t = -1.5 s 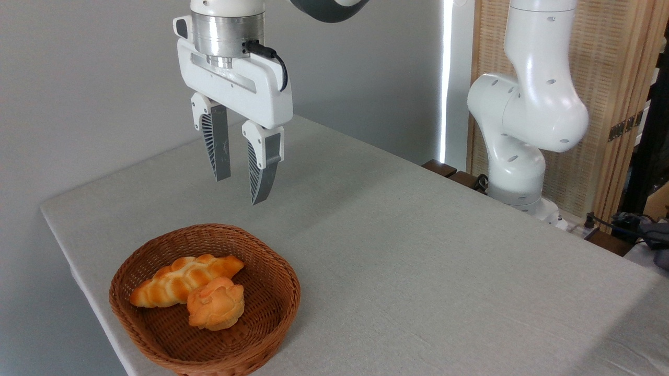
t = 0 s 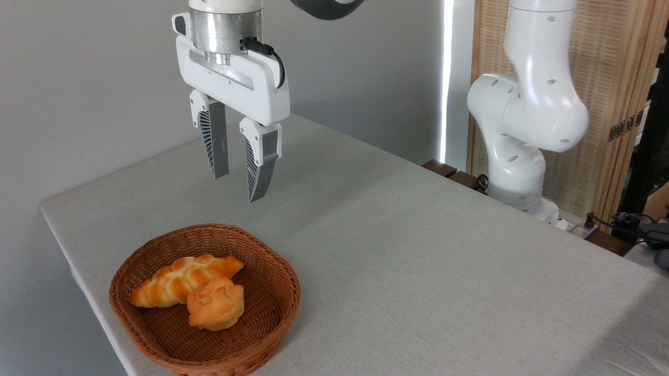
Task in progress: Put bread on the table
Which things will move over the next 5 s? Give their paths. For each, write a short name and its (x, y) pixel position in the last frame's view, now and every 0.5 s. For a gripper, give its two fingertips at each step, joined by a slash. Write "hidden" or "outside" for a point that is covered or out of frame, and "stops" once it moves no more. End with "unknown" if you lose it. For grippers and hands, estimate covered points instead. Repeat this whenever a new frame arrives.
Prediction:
robot gripper: (222, 176)/(256, 200) (222, 176)/(256, 200) (221, 177)/(255, 200) (220, 177)/(254, 201) (196, 194)/(225, 220) (184, 223)/(204, 251) (173, 239)/(189, 269) (166, 257)/(179, 287) (169, 267)/(180, 296) (172, 272)/(181, 295) (172, 267)/(180, 285)

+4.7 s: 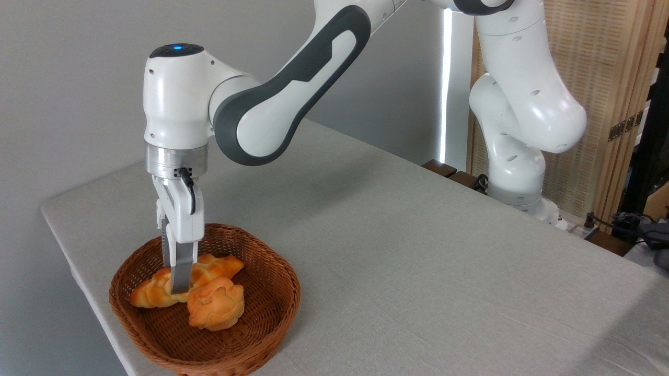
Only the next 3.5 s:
long braided bread: (185, 281) (187, 270) (190, 249) (214, 230) (251, 213) (287, 195) (301, 194) (292, 193)
robot gripper: (172, 274)/(180, 292) (172, 262)/(180, 280) (175, 240)/(188, 256) (197, 222)/(213, 237) (233, 207)/(251, 221) (267, 193)/(287, 206) (280, 186)/(304, 201) (260, 186)/(289, 206)

